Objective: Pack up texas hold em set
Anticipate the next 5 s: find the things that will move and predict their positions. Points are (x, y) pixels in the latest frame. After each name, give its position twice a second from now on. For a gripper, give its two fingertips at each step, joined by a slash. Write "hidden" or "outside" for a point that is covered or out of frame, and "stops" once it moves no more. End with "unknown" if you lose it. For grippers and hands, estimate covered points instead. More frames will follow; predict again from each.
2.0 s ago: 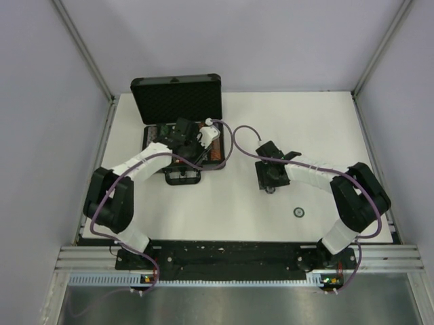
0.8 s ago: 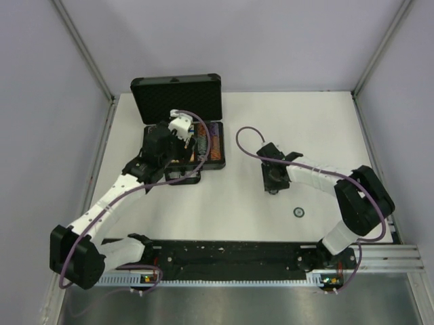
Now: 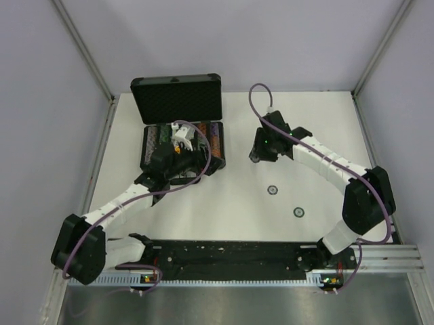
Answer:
blue-and-white poker chip: (254, 158) (246, 151) (240, 147) (238, 147) hidden hidden hidden hidden hidden hidden hidden
robot's left gripper: (209, 155)/(224, 160) (226, 156)/(239, 158) (230, 146)/(239, 145) (237, 147)/(239, 147) (232, 148)/(232, 148) (207, 148)/(207, 148) (201, 166)/(201, 166) (200, 161)/(200, 161) (199, 157)/(199, 157) (199, 149)/(202, 154) (194, 143)/(202, 153)
robot's right gripper: (252, 156)/(260, 158) (240, 145)/(246, 150) (237, 144)/(243, 150) (235, 143)/(241, 150) (240, 138)/(251, 149) (274, 152)/(287, 162) (276, 154)/(289, 164) (278, 154)/(291, 164) (277, 159)/(290, 169) (276, 162)/(289, 172) (271, 176)/(287, 182)

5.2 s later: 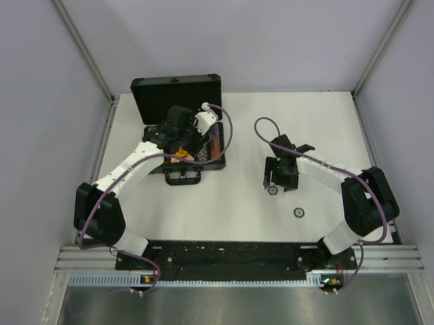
blue-and-white poker chip: (273, 190) (273, 190) (273, 190) (273, 188) (268, 182) (255, 162) (248, 157) (247, 156) (242, 161) hidden hidden
robot's left gripper: (188, 134)/(200, 147) (176, 125)/(193, 136) (169, 122)/(192, 132) (170, 124)/(193, 133) (204, 148)/(222, 156) (229, 157)/(243, 163) (235, 157)/(248, 159) (242, 155)/(248, 156) (243, 160)/(243, 160) (215, 155)/(215, 155) (203, 161)/(203, 161)
robot's right gripper: (267, 186)/(284, 189) (268, 188)/(284, 189) (269, 188)/(281, 188) (271, 188)/(279, 189) (265, 179)/(273, 180) (253, 159)/(260, 163) (248, 152)/(253, 157) (246, 153)/(251, 158) (246, 149)/(258, 161) (274, 153)/(287, 166) (275, 156)/(288, 169)

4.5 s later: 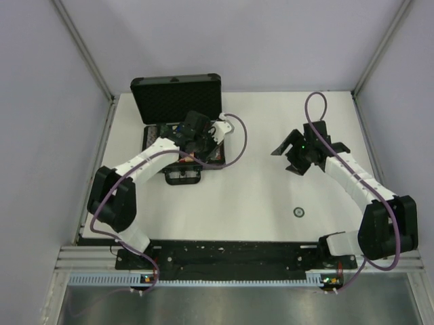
green poker chip: (299, 212) (299, 212) (299, 212) (299, 212) (299, 212) (299, 212) (298, 210) (293, 201) (287, 191) (267, 176) (249, 165)
robot's left gripper: (214, 155)/(214, 155) (203, 161)/(203, 161) (201, 158)/(201, 159) (196, 151)/(201, 159) (188, 136)/(196, 144) (172, 120)/(195, 125) (169, 120)/(193, 123) (169, 122)/(193, 124) (188, 134)/(209, 138) (223, 167)/(238, 173) (229, 167)/(243, 170)
robot's right gripper: (274, 154)/(287, 167) (275, 156)/(288, 169) (275, 157)/(288, 170) (276, 159)/(290, 172) (286, 173)/(303, 183) (290, 199)/(309, 208) (292, 206)/(308, 213) (295, 211)/(304, 215) (287, 195)/(295, 199) (260, 169)/(266, 173) (245, 163)/(251, 168)

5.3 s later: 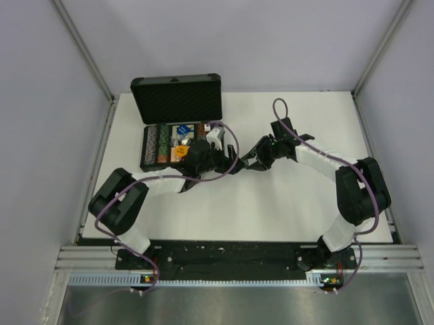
green poker chip: (244, 164) (243, 164) (234, 161) hidden hidden hidden hidden hidden hidden hidden hidden
robot's left gripper: (233, 162)/(246, 164) (242, 162)/(243, 163) (237, 164)/(237, 164) (186, 147)/(186, 147) (165, 140)/(165, 140) (160, 144)/(160, 144) (162, 146)/(162, 146) (161, 143)/(161, 143) stops
robot's right gripper: (242, 161)/(247, 167) (240, 160)/(245, 166) (243, 161)/(253, 174) (263, 158)/(275, 170) (266, 161)/(278, 172) (270, 161)/(281, 172) stops

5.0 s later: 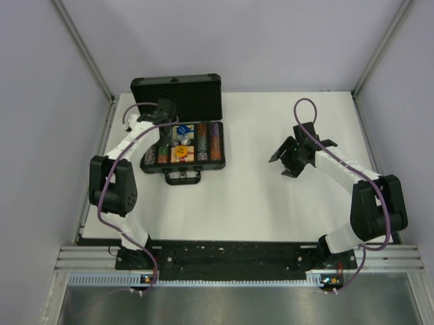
robot's left gripper: (163, 140)/(163, 140) (160, 141)/(160, 141) (158, 142)/(158, 142) (159, 144)/(159, 144) (160, 145)/(161, 140) (158, 143)/(159, 140) (161, 142)/(161, 142) (160, 145)/(160, 145) (160, 147)/(160, 147) (159, 145)/(159, 145) (151, 138)/(152, 136)
robot's right gripper: (271, 162)/(283, 172) (271, 162)/(282, 172) (271, 162)/(282, 172) (271, 163)/(283, 173) (271, 163)/(283, 174) (272, 163)/(283, 174) (272, 163)/(283, 174) (272, 163)/(283, 174) (272, 164)/(283, 174) (272, 164)/(283, 174) (267, 154)/(280, 164)

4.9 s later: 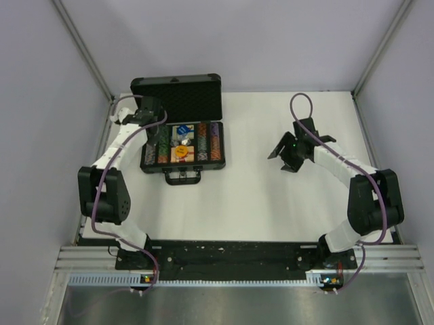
black poker case: (179, 127) (179, 127) (179, 127) (179, 127) (179, 128) (179, 134) (181, 143) (181, 148) stops
robot's left gripper: (154, 140)/(154, 139) (132, 135)/(141, 122) (128, 128)/(143, 115) (129, 133)/(144, 121) (128, 137)/(143, 125) (124, 138)/(139, 125) (123, 138)/(137, 125) (136, 148)/(150, 137) (150, 147)/(157, 141) (155, 146)/(158, 142) (153, 146)/(155, 144)
robot's right gripper: (270, 158)/(282, 168) (236, 112)/(250, 113) (221, 101)/(234, 95) (215, 88)/(222, 85) (218, 84)/(219, 83) (220, 98)/(220, 98) (210, 130)/(225, 119) (214, 153)/(225, 143) (190, 173)/(193, 168) (185, 183)/(187, 177) (182, 185)/(185, 176)

